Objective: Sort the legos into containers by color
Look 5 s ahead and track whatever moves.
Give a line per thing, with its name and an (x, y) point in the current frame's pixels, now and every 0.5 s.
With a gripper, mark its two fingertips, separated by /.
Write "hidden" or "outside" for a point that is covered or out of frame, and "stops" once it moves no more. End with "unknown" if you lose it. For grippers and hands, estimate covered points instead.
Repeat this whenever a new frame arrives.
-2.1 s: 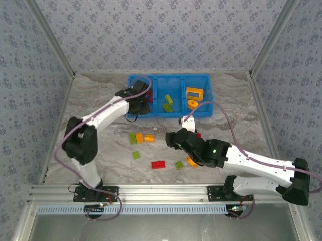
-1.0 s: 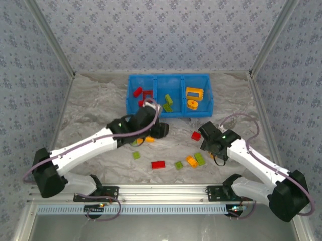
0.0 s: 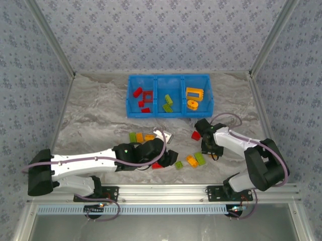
orange lego brick: (213, 155) (209, 137) (204, 118) (201, 107) hidden (201, 107) stops
robot's left gripper: (165, 149)/(175, 154) (167, 143)/(178, 148) (168, 132)/(180, 135) (161, 133)/(173, 136) (139, 127)/(151, 126) (121, 138)/(132, 134) (125, 133)/(136, 130) (126, 134)/(135, 131) (130, 137)/(136, 135) (133, 129)/(138, 128) (163, 104)/(168, 104)
robot's right gripper: (208, 152)/(217, 153) (207, 134)/(212, 135) (198, 102)/(203, 102) (196, 103)/(207, 104) (188, 108)/(202, 108) (169, 148)/(182, 142) (165, 148)/(178, 142) (164, 149)/(177, 143) (164, 149)/(177, 143) (166, 144)/(179, 139) (183, 118)/(198, 118)

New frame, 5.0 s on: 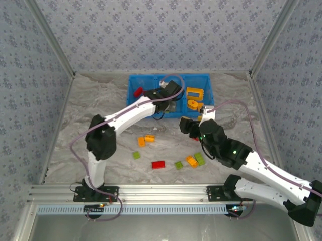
robot's left gripper: (164, 104)/(169, 104) (169, 100)/(176, 100) (167, 104)/(176, 103) (162, 109)/(172, 109) (132, 135)/(142, 135) (113, 137)/(122, 136) (112, 138)/(122, 136) (114, 138)/(125, 136) (145, 131)/(155, 131) (174, 131)/(184, 133) (179, 134)/(188, 137)
robot's right gripper: (183, 118)/(198, 118) (187, 119)/(201, 119) (190, 124)/(204, 125) (194, 134)/(208, 134) (168, 148)/(182, 142) (146, 142)/(156, 131) (149, 140)/(155, 133) (150, 137)/(153, 134) (185, 107)/(189, 106) (195, 106)/(199, 106) (191, 106)/(197, 107)

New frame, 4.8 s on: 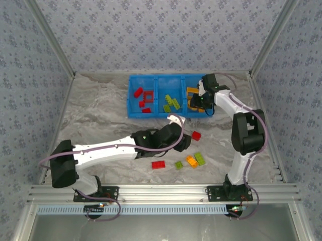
red square lego brick: (196, 136) (196, 136) hidden hidden hidden hidden hidden hidden hidden (148, 104) (148, 104)
robot's left gripper: (178, 134)/(188, 137) (178, 134)/(188, 138) (186, 132)/(198, 135) (191, 134)/(203, 140) (192, 134)/(202, 140) (192, 136)/(198, 139) (158, 118)/(165, 119) (137, 109)/(144, 108) (142, 107)/(151, 104) (136, 101)/(146, 98) (120, 120)/(130, 117)
robot's right gripper: (192, 105)/(196, 106) (192, 102)/(200, 104) (213, 108)/(224, 110) (216, 125)/(231, 128) (215, 128)/(229, 131) (215, 128)/(229, 131) (184, 135)/(197, 132) (138, 139)/(151, 129) (135, 134)/(149, 126) (145, 133)/(159, 126) (153, 140)/(166, 134)

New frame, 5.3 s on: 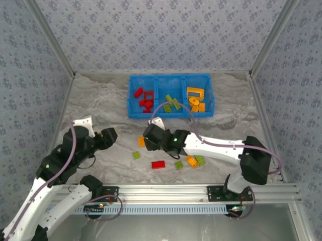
orange lego brick: (141, 142) hidden hidden hidden hidden hidden hidden (189, 109) stops
robot's left gripper: (105, 133)/(115, 130) (104, 138)/(115, 134) (102, 140)/(114, 137) (113, 136)/(124, 134) (156, 132)/(167, 133) (163, 130)/(174, 133) (163, 130)/(174, 132) (169, 135)/(180, 138) (156, 136)/(169, 138) (151, 162)/(165, 168) (153, 159)/(159, 171)
robot's right gripper: (149, 140)/(162, 135) (138, 143)/(150, 140) (139, 143)/(146, 141) (153, 132)/(158, 131) (200, 107)/(205, 108) (197, 105)/(202, 105) (192, 104)/(198, 105) (192, 100)/(200, 102) (196, 101)/(206, 101) (181, 153)/(193, 147) (187, 158)/(198, 152)

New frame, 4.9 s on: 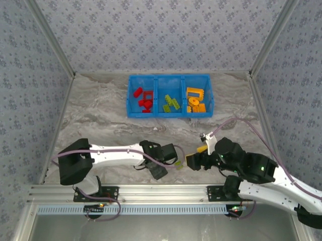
long red lego brick: hidden hidden hidden (147, 113) hidden (139, 107) stops
robot's left gripper: (152, 160)/(160, 172) (155, 162)/(160, 172) (157, 162)/(159, 167) (143, 120)/(148, 122) (137, 105)/(142, 105) (135, 104)/(141, 105) (135, 101)/(144, 102) (119, 111)/(130, 110) (97, 144)/(107, 141) (97, 145)/(108, 143) (116, 140)/(125, 139)
robot's right gripper: (185, 157)/(197, 150) (189, 159)/(201, 154) (188, 159)/(199, 154) (177, 134)/(190, 132) (163, 123)/(176, 121) (162, 122)/(175, 120) (164, 123)/(177, 121) (147, 147)/(158, 141) (132, 156)/(144, 149) (134, 157)/(142, 153) (151, 132)/(156, 131)

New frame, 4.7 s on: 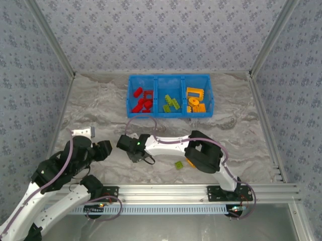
robot's left gripper: (99, 145)/(109, 143) (126, 134)/(135, 133) (136, 131)/(145, 131) (137, 131)/(146, 131) (137, 131)/(146, 131) (146, 131)/(155, 132) (164, 120)/(175, 124) (166, 121)/(177, 125) (165, 130)/(176, 134) (172, 158)/(181, 168) (176, 164)/(180, 170)
robot's right gripper: (136, 156)/(141, 153) (166, 111)/(172, 110) (166, 99)/(171, 99) (167, 101)/(172, 101) (168, 97)/(173, 97) (170, 94)/(175, 94) (169, 93)/(176, 93) (167, 87)/(177, 87) (185, 95)/(197, 95) (204, 147)/(217, 148) (208, 155)/(221, 157)

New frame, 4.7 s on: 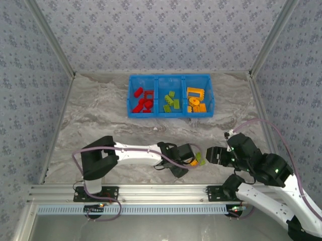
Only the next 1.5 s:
robot's left gripper: (175, 161)/(182, 171) (177, 164)/(180, 168) (173, 121)/(177, 124) (167, 97)/(172, 99)
robot's right gripper: (207, 153)/(220, 154) (208, 155)/(220, 158) (190, 143)/(201, 142) (182, 123)/(195, 123)

